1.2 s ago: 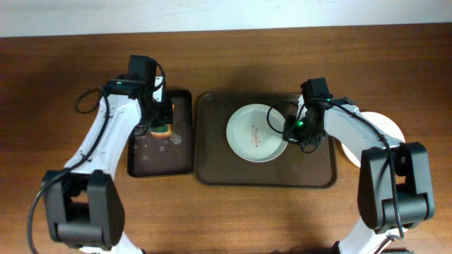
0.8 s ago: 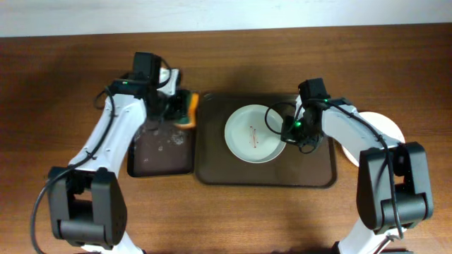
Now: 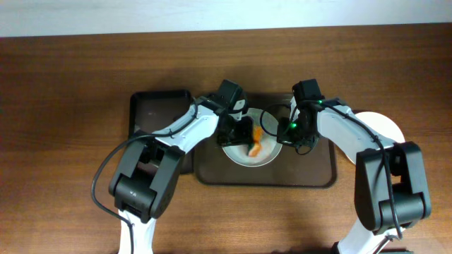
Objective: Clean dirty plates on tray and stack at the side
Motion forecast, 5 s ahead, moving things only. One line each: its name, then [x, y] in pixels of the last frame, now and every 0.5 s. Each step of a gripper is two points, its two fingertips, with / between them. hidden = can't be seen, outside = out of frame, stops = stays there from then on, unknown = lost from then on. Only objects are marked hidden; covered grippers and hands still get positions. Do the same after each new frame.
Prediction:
green and orange sponge: [254, 141] [239, 131] [241, 132] [219, 133] [197, 134] [175, 135] stops
white plate: [252, 137] [249, 136] [249, 136] [263, 131] [277, 125] [290, 119] [283, 106] [299, 104] [351, 120] [380, 133] [374, 140]
robot's left gripper: [253, 141]/[253, 141] [247, 129]/[247, 129] [237, 130]/[237, 130] [176, 113]/[176, 113] [166, 132]/[186, 133] [168, 125]/[189, 126] [170, 126]/[188, 127] [169, 126]/[187, 126] [169, 136]/[181, 137] [164, 125]/[186, 126] [178, 122]/[180, 122]
robot's right gripper: [281, 141]/[281, 141] [280, 141]/[280, 141] [280, 141]/[281, 141] [278, 137]/[282, 138] [283, 138]/[283, 138] [320, 113]/[320, 112] [310, 97]/[310, 97] [329, 111]/[329, 111] [387, 137]/[387, 137] [403, 151]/[411, 160] [347, 134]/[360, 140]

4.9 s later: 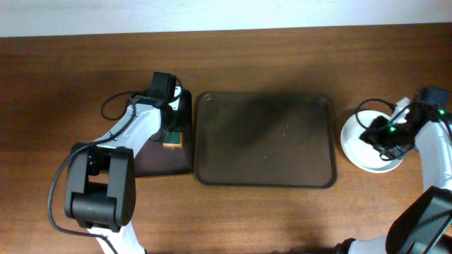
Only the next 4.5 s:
robot's left gripper: [171, 121]/[184, 122] [160, 105]/[186, 105] [132, 138]/[168, 133] [113, 154]/[154, 150] [113, 155]/[154, 150] [113, 155]/[154, 150] [113, 155]/[154, 150] [108, 151]/[149, 148] [125, 160]/[163, 162] [126, 160]/[163, 163]
robot's right gripper: [360, 137]/[372, 145] [313, 113]/[328, 114] [313, 133]/[349, 130] [322, 142]/[361, 138] [326, 143]/[368, 137] [314, 153]/[352, 147] stops

